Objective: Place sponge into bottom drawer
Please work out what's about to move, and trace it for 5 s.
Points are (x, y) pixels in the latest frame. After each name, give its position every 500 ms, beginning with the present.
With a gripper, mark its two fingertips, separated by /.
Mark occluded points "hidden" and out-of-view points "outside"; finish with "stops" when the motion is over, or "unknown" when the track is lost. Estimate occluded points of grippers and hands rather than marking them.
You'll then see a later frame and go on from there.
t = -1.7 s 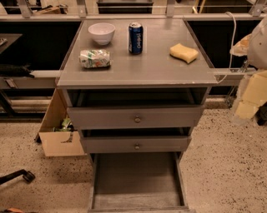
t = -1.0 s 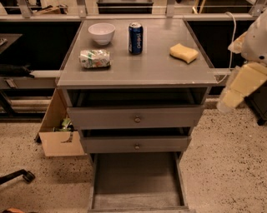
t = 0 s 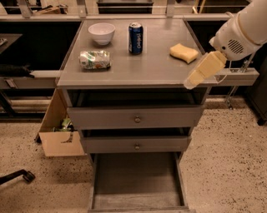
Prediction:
robot gripper: (188, 87)/(189, 79) (175, 77)/(176, 69) (161, 67)/(163, 60) (158, 58)/(160, 52) (158, 55)/(161, 49) (159, 55)/(162, 49) (161, 55)/(165, 49) (162, 57)/(166, 50) (163, 58)/(168, 50) (166, 56)/(169, 50) (170, 51)/(173, 45)

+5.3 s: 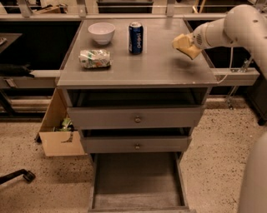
yellow sponge: (188, 47) (196, 48) (195, 50) (206, 62) (214, 79) (212, 82) (204, 97) (200, 109) (188, 120) (170, 139) (159, 158)
robot gripper: (173, 45)/(176, 40) (180, 46)/(183, 40) (180, 49)/(183, 43) (190, 61)/(193, 54) (198, 77)/(202, 70) (195, 81)/(198, 74) (188, 98)/(191, 91) (184, 110)/(187, 103) (172, 123)/(175, 116) (156, 143)/(158, 135) (145, 162)/(148, 155)

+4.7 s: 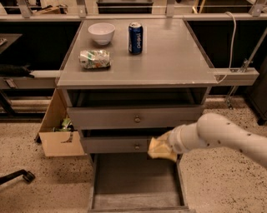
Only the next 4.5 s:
yellow sponge: (163, 150) (157, 162) (150, 171) (142, 178) (138, 184) (136, 189) (134, 190) (134, 189) (136, 187) (137, 186)
robot gripper: (149, 154)/(152, 146) (143, 167)/(146, 159) (137, 175)/(139, 168) (130, 183)/(133, 176) (127, 188)/(129, 181) (125, 192)/(127, 186) (123, 193)/(126, 187) (123, 192)/(126, 186) (125, 189)/(128, 184) (125, 188)/(129, 182)

